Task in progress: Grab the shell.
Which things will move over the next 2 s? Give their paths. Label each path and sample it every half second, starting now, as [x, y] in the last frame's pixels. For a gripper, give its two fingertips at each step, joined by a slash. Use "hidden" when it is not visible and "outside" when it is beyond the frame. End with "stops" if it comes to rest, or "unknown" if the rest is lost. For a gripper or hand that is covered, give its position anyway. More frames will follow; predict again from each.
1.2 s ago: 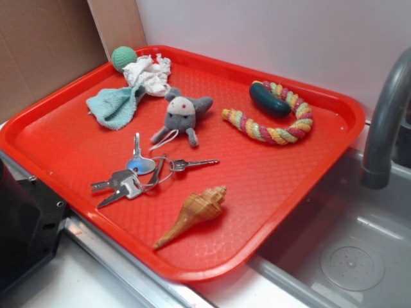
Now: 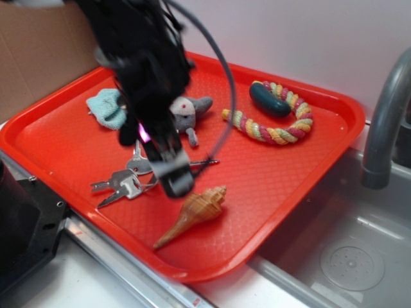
tan spiral seashell: [196, 212] [193, 205] [163, 180] [78, 128] [3, 76]
robot's right gripper: [159, 149]/[179, 189] [203, 193]/[222, 232] [211, 183]/[221, 202] [124, 105]/[135, 118] [26, 64]/[46, 68]

